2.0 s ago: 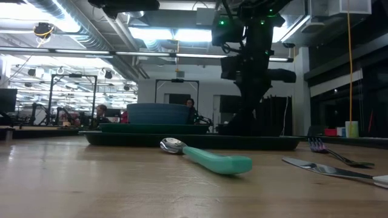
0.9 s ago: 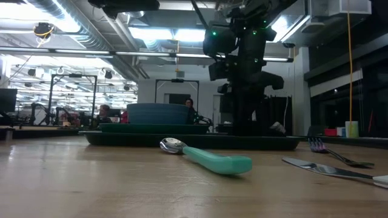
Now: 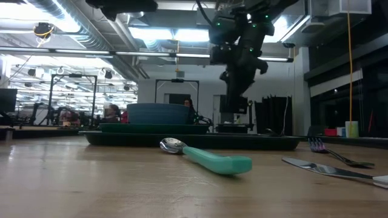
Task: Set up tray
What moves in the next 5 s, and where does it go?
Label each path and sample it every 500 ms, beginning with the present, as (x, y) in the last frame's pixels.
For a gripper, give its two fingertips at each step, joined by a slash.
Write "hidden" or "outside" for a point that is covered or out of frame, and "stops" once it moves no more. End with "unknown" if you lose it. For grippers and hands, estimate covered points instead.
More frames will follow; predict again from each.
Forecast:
robot's left gripper: (156, 8)/(156, 8) (126, 12)/(126, 12) (113, 30)/(113, 30) (119, 37)/(119, 37) (120, 34)/(120, 34) (120, 34)/(120, 34) (120, 34)/(120, 34) (120, 32)/(120, 31) (118, 28)/(118, 28) (111, 28)/(111, 28) (109, 27)/(109, 27)
robot's right gripper: (227, 107)/(226, 107) (220, 102)/(220, 102) (221, 114)/(221, 114) (232, 136)/(232, 136) (235, 139)/(235, 139) (239, 143)/(239, 143) (247, 142)/(247, 142) (241, 132)/(241, 132) (235, 98)/(235, 98) (247, 74)/(247, 74) (249, 87)/(249, 87)

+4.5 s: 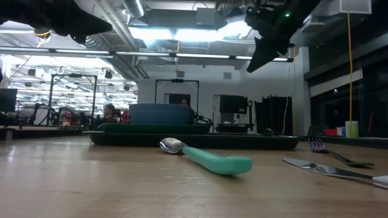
robot's right gripper: (247, 74)/(247, 74) (249, 87)/(249, 87) (270, 80)/(270, 80) (289, 80)/(290, 80) (321, 83)/(322, 83) (321, 83)/(335, 81) (323, 108)/(341, 106) (318, 144)/(338, 144) (318, 157)/(338, 158) (323, 163)/(339, 163) (331, 162)/(333, 162)

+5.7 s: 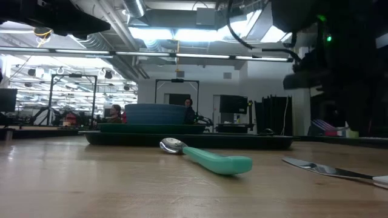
iridescent metal fork: (356, 131) (309, 87) (270, 53) (254, 56) (249, 67) (244, 72) (242, 80) (238, 89) (234, 98) (232, 111) (234, 123)
robot's right gripper: (356, 138)/(359, 137) (302, 97)/(304, 97) (254, 56)/(254, 57) (238, 55)/(239, 55) (234, 65)/(235, 66) (234, 68)/(234, 69) (234, 77)/(235, 78) (227, 86)/(227, 87) (226, 98)/(227, 98) (230, 112)/(231, 112) (234, 128)/(235, 128)

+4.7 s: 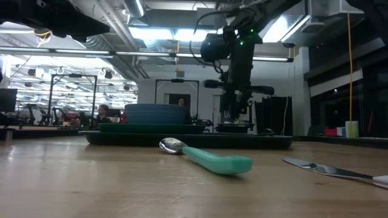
iridescent metal fork: (232, 119) (236, 127) (236, 128) (237, 130) (238, 132) stops
robot's left gripper: (109, 30)/(109, 30) (109, 30)/(109, 30) (109, 30)/(109, 30) (109, 30)/(109, 30) (108, 31)/(108, 31) (108, 30)/(108, 30) (108, 32)/(108, 32) (108, 32)/(108, 32) (108, 30)/(108, 30) (96, 19)/(96, 19) (94, 16)/(94, 16)
robot's right gripper: (232, 120)/(233, 120) (235, 129)/(236, 129) (237, 128)/(238, 128) (234, 128)/(235, 128) (236, 134)/(237, 134) (237, 135)/(238, 135) (236, 135)/(239, 135) (237, 134)/(239, 134) (225, 99)/(226, 98) (204, 65)/(205, 65) (192, 55)/(194, 56)

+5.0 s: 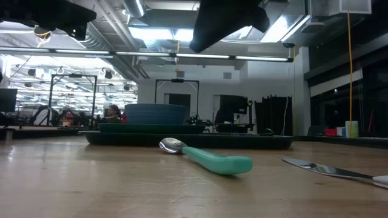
spoon with mint green handle: (207, 158) (207, 158) (207, 158) (207, 158) (207, 158) (207, 158) (207, 158) (213, 157) (221, 153) (221, 121) (220, 85)
robot's right gripper: (192, 55)/(194, 56) (184, 58)/(184, 58) (195, 56)/(195, 56) (200, 73)/(201, 74) (188, 79)/(199, 86) (182, 129)/(203, 135) (178, 166)/(200, 165) (186, 166)/(206, 163) (196, 165)/(201, 164) (193, 133)/(197, 134) (204, 90)/(207, 92)

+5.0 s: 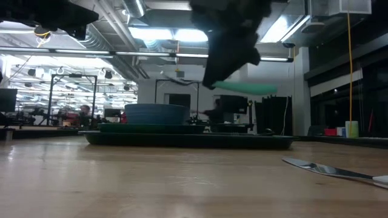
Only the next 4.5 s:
spoon with mint green handle: (220, 85) (219, 69) (210, 69) (204, 64) (200, 61) (212, 63) (225, 67) (229, 81) (230, 107) (230, 126)
robot's left gripper: (97, 18)/(97, 17) (99, 18)/(99, 18) (96, 24)/(95, 24) (99, 35)/(99, 35) (103, 47)/(103, 47) (103, 54)/(103, 54) stops
robot's right gripper: (204, 90)/(207, 92) (208, 65)/(210, 66) (200, 68)/(201, 69) (194, 62)/(196, 64) (191, 57)/(193, 59) (201, 59)/(204, 61) (217, 63)/(220, 65) (222, 77)/(225, 79) (222, 109)/(226, 110) (224, 129)/(228, 130)

